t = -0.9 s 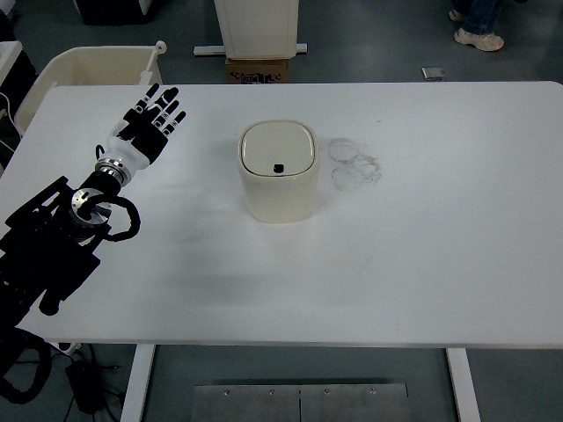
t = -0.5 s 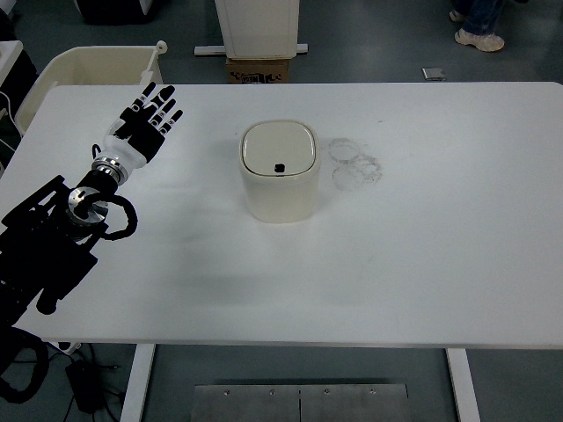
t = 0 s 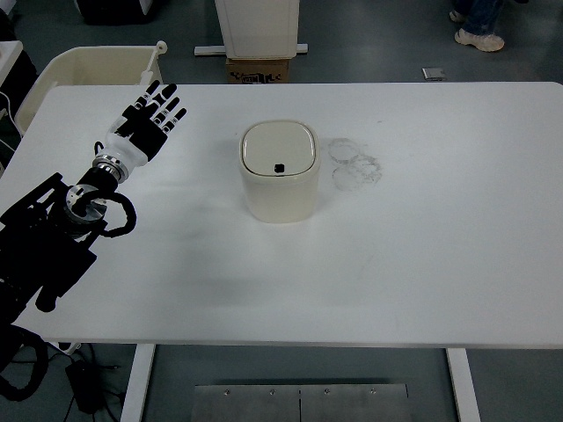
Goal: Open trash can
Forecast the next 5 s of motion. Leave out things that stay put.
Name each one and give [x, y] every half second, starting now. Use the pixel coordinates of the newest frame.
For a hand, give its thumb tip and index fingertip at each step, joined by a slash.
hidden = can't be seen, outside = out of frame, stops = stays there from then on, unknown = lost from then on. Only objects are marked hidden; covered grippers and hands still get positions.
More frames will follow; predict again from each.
black and white robot hand: [168, 89]/[157, 82] [166, 88]/[155, 81] [151, 76]/[138, 69] [173, 72]/[156, 44] [199, 114]/[197, 56] [206, 142]/[226, 73] [203, 158]/[244, 89] [215, 177]/[268, 108] [236, 195]/[285, 128] [249, 208]/[296, 143] [251, 213]/[299, 150]

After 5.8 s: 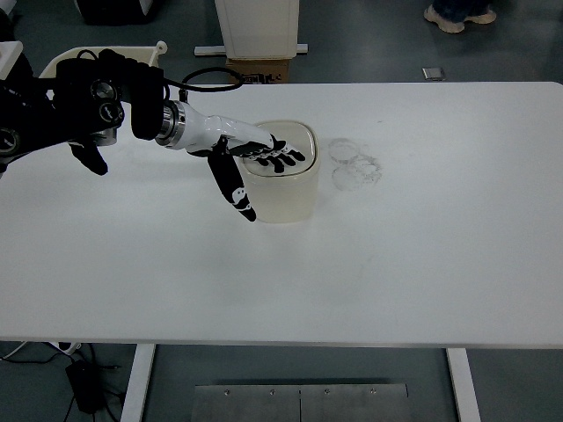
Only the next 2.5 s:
cream trash can lid: [278, 149] [277, 111] [275, 103] stops
black and white robot hand: [253, 219]/[304, 159] [262, 149]/[302, 79] [243, 33]/[236, 7] [160, 19]/[145, 6] [133, 53]/[111, 35] [126, 81]/[114, 71]

